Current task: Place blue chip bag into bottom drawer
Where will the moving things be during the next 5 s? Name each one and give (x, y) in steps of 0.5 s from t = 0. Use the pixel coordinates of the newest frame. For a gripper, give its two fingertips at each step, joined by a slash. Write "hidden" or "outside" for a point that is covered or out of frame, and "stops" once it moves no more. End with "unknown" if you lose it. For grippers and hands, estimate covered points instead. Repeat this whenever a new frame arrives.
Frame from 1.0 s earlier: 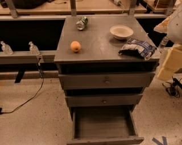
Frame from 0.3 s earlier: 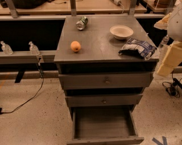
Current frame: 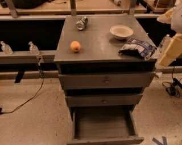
blue chip bag: (138, 49) (138, 49) (138, 49) (137, 49) (136, 49) (134, 50) (131, 53) (129, 71) (127, 77) (113, 81) (103, 89)
robot gripper: (157, 19)/(160, 65) (156, 17)/(155, 56) (151, 22)/(146, 56) (147, 32)/(144, 57) (144, 43)/(142, 57) (140, 48)/(139, 55) (138, 43)/(137, 48) (137, 61)/(138, 65) (136, 67)/(136, 71) (125, 74)/(125, 78) (116, 84)/(116, 88)

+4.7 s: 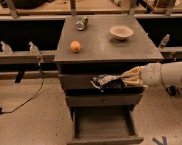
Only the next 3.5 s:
blue chip bag: (108, 82) (101, 93) (98, 101) (97, 108) (96, 116) (97, 118) (98, 121) (98, 123)
robot gripper: (121, 76)/(122, 80) (113, 88)/(114, 92) (109, 97)/(109, 100) (106, 104)/(107, 108) (104, 112)/(104, 115) (103, 113)/(103, 116) (103, 114)/(103, 117) (103, 114)/(102, 118)

